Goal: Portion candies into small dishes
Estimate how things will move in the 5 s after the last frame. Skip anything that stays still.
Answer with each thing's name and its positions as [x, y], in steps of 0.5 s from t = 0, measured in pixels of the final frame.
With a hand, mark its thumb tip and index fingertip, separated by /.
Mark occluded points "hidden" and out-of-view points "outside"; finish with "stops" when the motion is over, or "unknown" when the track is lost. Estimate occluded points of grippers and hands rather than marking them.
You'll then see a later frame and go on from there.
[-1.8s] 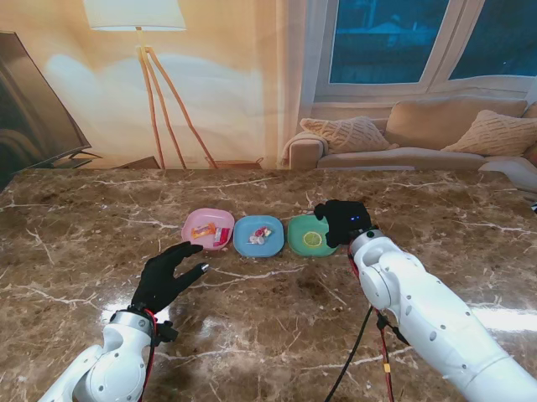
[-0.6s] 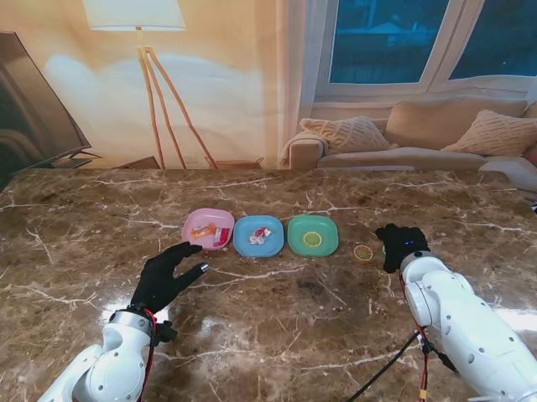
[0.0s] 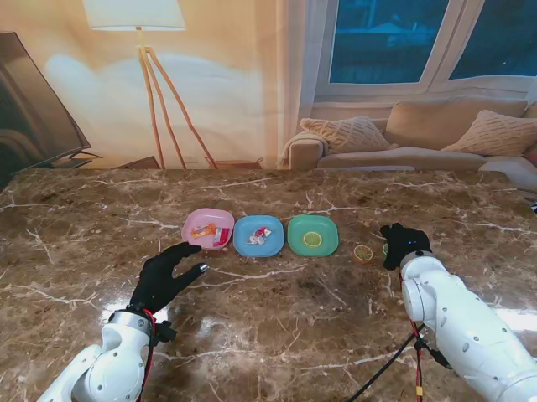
green lime slice: [392, 250] [392, 250] [392, 249] [391, 248] [391, 248] [390, 247] [387, 248] [385, 249] [384, 247] [373, 241] [342, 231]
right hand: [388, 265]/[385, 235] [387, 263]/[385, 238] [388, 262]/[385, 240] [386, 261]/[382, 240] [386, 261]/[381, 240] [385, 260]/[379, 241] [385, 260]/[377, 243] [384, 260]/[374, 245] [384, 259]/[375, 244] [375, 252]/[365, 237] [345, 243]/[334, 228]

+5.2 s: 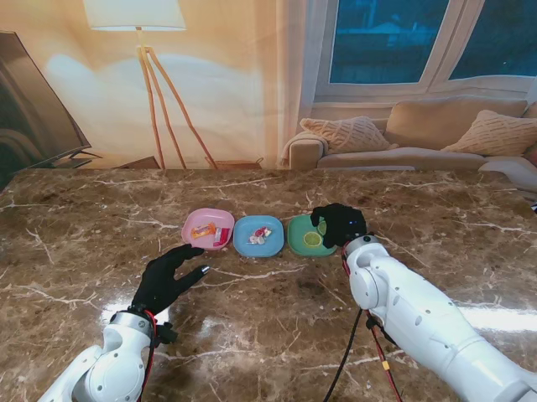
green lime slice: [324, 227] [312, 228] [309, 233] stops
right hand: [327, 239]/[315, 224] [316, 239]/[304, 224] [311, 239]/[301, 224] [331, 243]/[322, 225] [353, 254]/[346, 230] [360, 264]/[354, 237] [362, 267]/[355, 241] stops

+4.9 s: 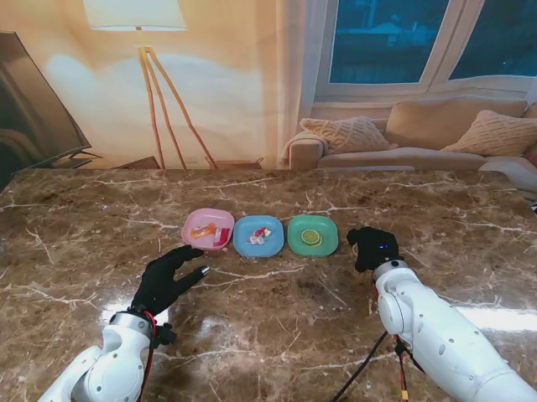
yellow lemon slice: [360, 250] [361, 251] [352, 244] [328, 231] [307, 228] [307, 232] stops
left hand: [208, 270]/[202, 252] [208, 270]/[203, 252] [208, 270]/[203, 252] [207, 269]/[202, 252] [206, 268]/[200, 251] [206, 268]/[200, 251] [207, 269]/[202, 252] [215, 272]/[211, 252] [224, 276]/[221, 254] [230, 281]/[228, 256] [232, 281]/[230, 255]
right hand: [360, 262]/[352, 243] [362, 264]/[352, 245] [354, 257]/[344, 238] [332, 244]/[320, 225] [312, 240]/[299, 223] [310, 243]/[300, 224] [310, 240]/[304, 216] [308, 252]/[309, 219] [303, 272]/[308, 236] [299, 283]/[305, 251] [300, 285]/[306, 251]

